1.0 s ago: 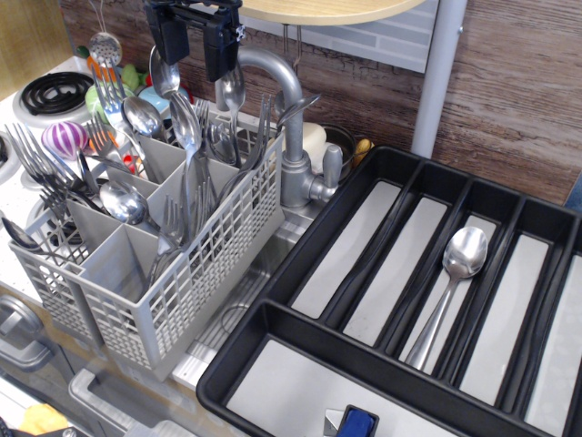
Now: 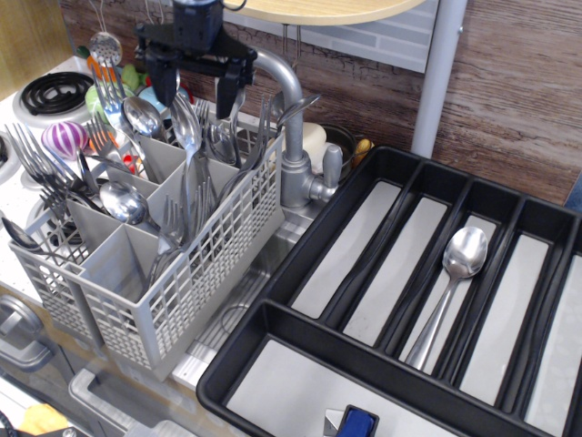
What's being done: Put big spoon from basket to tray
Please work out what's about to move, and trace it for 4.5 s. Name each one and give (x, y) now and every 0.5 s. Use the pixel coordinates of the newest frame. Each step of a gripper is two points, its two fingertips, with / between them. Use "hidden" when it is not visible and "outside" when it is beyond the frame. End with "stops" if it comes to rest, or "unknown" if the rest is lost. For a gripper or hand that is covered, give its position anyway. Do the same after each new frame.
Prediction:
big metal spoon: (187, 167) (187, 167) (187, 167) (182, 167) (177, 164) (177, 108) (288, 103) (373, 112) (406, 180) (410, 230)
round-bowled metal spoon: (138, 216) (138, 216) (138, 216) (139, 216) (140, 216) (151, 224) stops
black robot gripper: (166, 105)/(223, 117) (149, 108)/(205, 115) (145, 117)/(202, 121) (158, 127)/(191, 129) (178, 117)/(196, 119) (210, 34)/(226, 36) (309, 17)/(325, 17) (389, 22)/(406, 20) (426, 103)/(443, 99) (445, 164)/(461, 164)

